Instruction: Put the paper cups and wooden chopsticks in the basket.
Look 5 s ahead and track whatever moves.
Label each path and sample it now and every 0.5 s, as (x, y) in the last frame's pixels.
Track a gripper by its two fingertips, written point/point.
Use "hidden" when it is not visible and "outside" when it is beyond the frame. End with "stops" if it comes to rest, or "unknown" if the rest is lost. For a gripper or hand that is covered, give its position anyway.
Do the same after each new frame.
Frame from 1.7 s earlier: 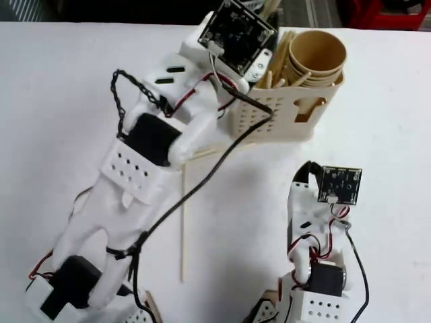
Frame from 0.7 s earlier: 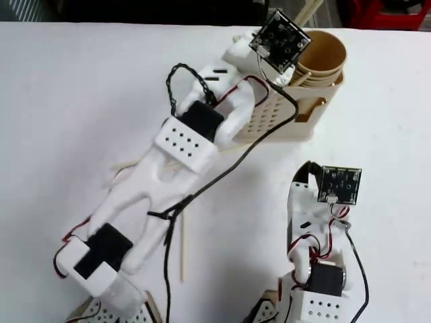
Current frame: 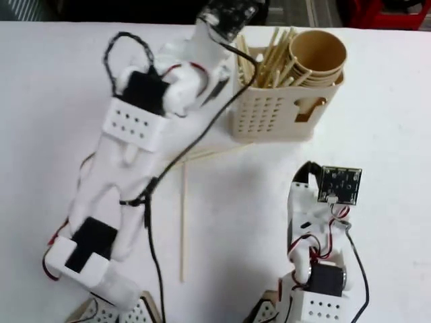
wooden chopstick: (184, 221) (184, 221) (184, 221) (184, 221) (184, 221) (178, 186) (175, 167) (176, 170) (175, 167) stops
wooden chopstick: (201, 158) (201, 158) (201, 158) (201, 158) (201, 158) (200, 157) (199, 157) (199, 157) (199, 157) (197, 157) (190, 162)
left gripper: (226, 52)/(237, 67) (201, 100)/(210, 116) (181, 145)/(192, 164) (184, 164)/(196, 185) (185, 170)/(193, 188) (186, 159)/(191, 173) (186, 151)/(192, 170) (184, 152)/(191, 175) (181, 154)/(187, 176) (181, 156)/(185, 174) (179, 164)/(181, 176)

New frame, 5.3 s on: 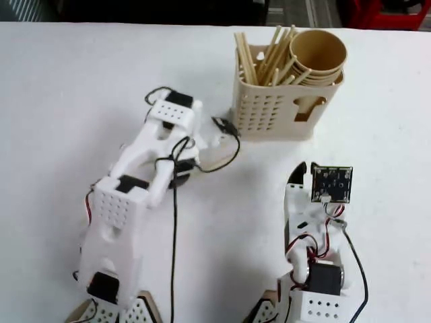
wooden chopstick: (177, 172) (168, 170) (179, 180) (202, 192) stops
wooden chopstick: (183, 169) (177, 161) (192, 132) (235, 63) (262, 33) (268, 41) (275, 49) (277, 61) (277, 69) stops
left gripper: (174, 172)/(176, 183) (170, 162)/(173, 170) (202, 120)/(205, 124) (242, 50)/(246, 54) (267, 20)/(272, 25) (269, 35)/(275, 40) (271, 49)/(278, 56) (249, 78)/(259, 93) (216, 113)/(227, 133) (186, 145)/(196, 167) (189, 149)/(199, 170)

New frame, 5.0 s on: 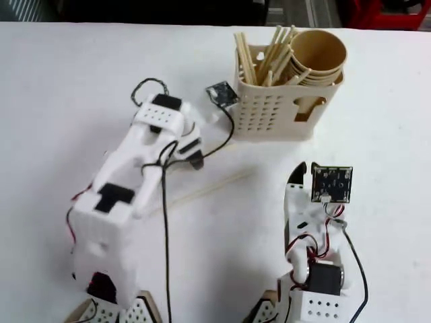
wooden chopstick: (174, 159) (180, 161) (176, 152) (170, 150) (160, 147) (152, 124) (202, 88) (253, 52) (283, 34) (284, 43) (284, 53)
left gripper: (189, 149)/(199, 170) (188, 149)/(194, 164) (183, 145)/(187, 152) (177, 142)/(180, 149) (166, 139)/(170, 146) (166, 110)/(169, 115) (215, 73)/(219, 78) (264, 37)/(269, 41) (289, 21)/(295, 25) (279, 35)/(287, 42) (265, 56)/(274, 65)

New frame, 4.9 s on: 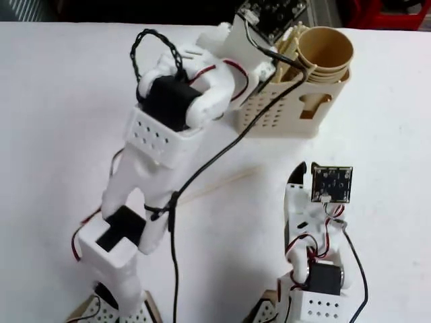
wooden chopstick: (204, 192) (204, 192) (204, 192) (204, 192) (204, 192) (205, 188) (211, 168) (224, 136) (268, 55) (296, 27) (297, 32)
wooden chopstick: (284, 50) (284, 65) (283, 69) (283, 69) (283, 69) (283, 69) (283, 69) (283, 69) (283, 69) hidden hidden
left gripper: (271, 47)/(279, 55) (242, 91)/(252, 104) (231, 130)/(241, 145) (219, 167)/(227, 183) (212, 180)/(219, 196) (210, 180)/(214, 189) (216, 161)/(220, 167) (228, 131)/(231, 136) (261, 59)/(266, 64) (297, 23)/(301, 27) (298, 29)/(303, 33)

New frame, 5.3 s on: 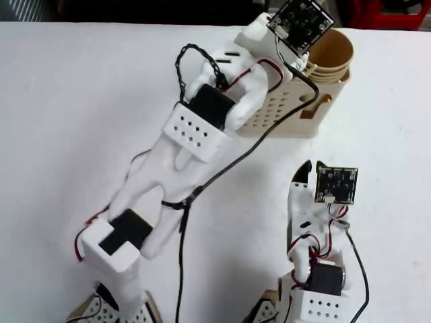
wooden chopstick: (298, 35) hidden (279, 65) stops
left gripper: (298, 32)/(304, 37) (279, 32)/(292, 44) (260, 52)/(271, 63) (253, 91)/(259, 100) (166, 117)/(168, 122) (144, 120)/(148, 123) (127, 126)/(131, 128) (128, 147)/(132, 149) (126, 178)/(130, 179) (126, 189)/(130, 190) (125, 200)/(129, 201)
right gripper: (309, 160)/(319, 161) (309, 160)/(319, 161) (309, 160)/(319, 161) (309, 160)/(319, 161) (309, 160)/(319, 161) (309, 160)/(319, 161) (305, 161)/(315, 161) (284, 168)/(293, 166) (250, 180)/(258, 174) (251, 191)/(259, 187) (252, 203)/(259, 199)

